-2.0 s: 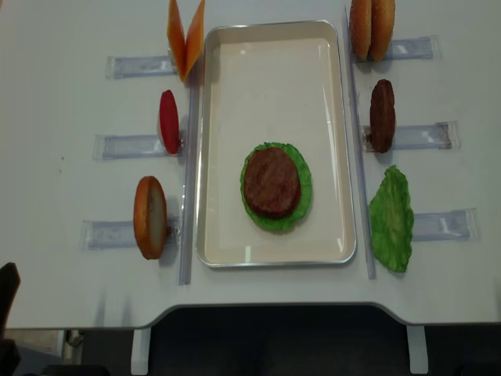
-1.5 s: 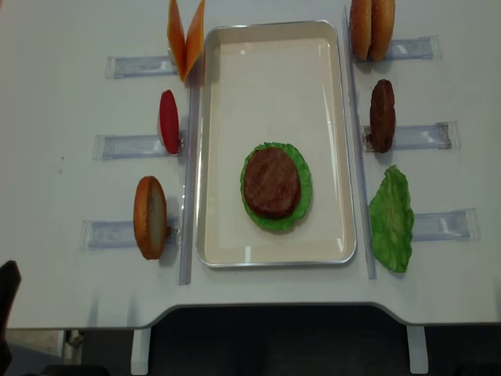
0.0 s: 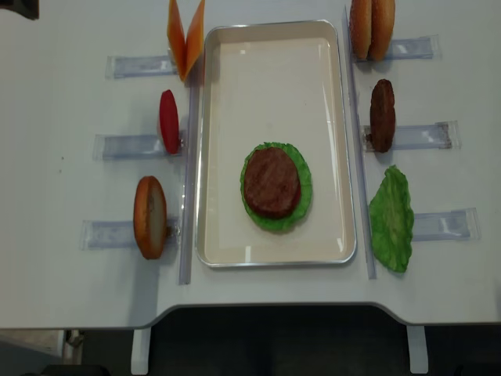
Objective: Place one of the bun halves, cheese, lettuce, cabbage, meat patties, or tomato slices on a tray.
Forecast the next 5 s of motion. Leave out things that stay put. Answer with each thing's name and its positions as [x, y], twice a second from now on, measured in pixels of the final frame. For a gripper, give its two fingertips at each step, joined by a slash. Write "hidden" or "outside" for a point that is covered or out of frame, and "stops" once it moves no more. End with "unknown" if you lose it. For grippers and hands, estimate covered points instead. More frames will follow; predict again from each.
black robot gripper: outside outside outside outside outside outside outside [182, 9]/[217, 13] [187, 31]/[219, 36] [191, 42]/[218, 46] [196, 41]/[209, 43]

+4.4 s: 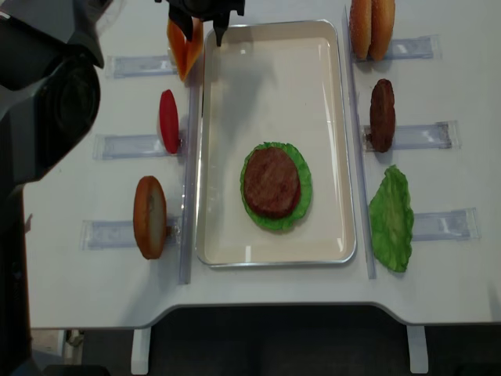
orange cheese slice: [194, 39] [196, 41] [197, 38] [209, 23] [206, 10] [203, 37] [227, 70] [269, 130] [275, 157] [279, 164] [279, 171]
black robot gripper: [190, 42]/[219, 46] [196, 41]/[210, 43] [199, 34]/[205, 36] [201, 14]/[207, 16] outside [193, 26]/[198, 25] [215, 63]/[220, 61] [255, 125]/[260, 122] [261, 154]/[266, 151] [266, 161]/[270, 158] [264, 167]/[269, 165]

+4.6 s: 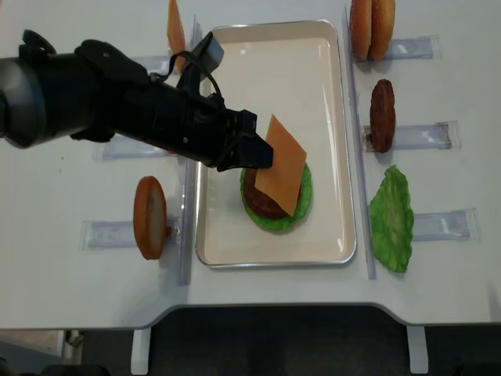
orange cheese slice: [280, 165] [278, 173] [276, 174] [274, 174] [273, 176] [273, 179] stops
black robot gripper: [267, 162]/[272, 159] [263, 169]/[268, 167] [259, 171]/[264, 168] [257, 171]/[261, 169] [253, 173]/[258, 171] [238, 176]/[255, 172] [211, 174]/[243, 170] [161, 158]/[197, 163] [105, 153]/[146, 162] [58, 136]/[103, 138] [23, 177]/[63, 173]

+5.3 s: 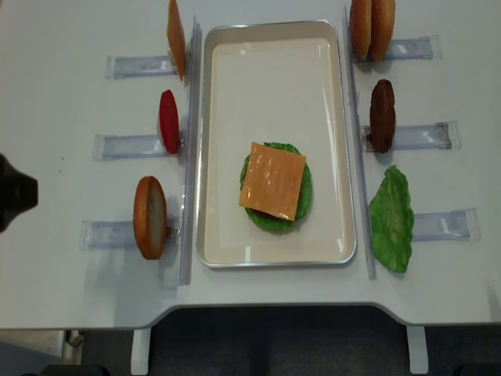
black robot gripper: [0, 204]/[37, 196] [0, 249]/[19, 246] [0, 284]/[9, 290] [0, 284]/[31, 294] [1, 279]/[47, 292] [1, 261]/[49, 276] [0, 259]/[40, 271] [0, 259]/[32, 268] stops

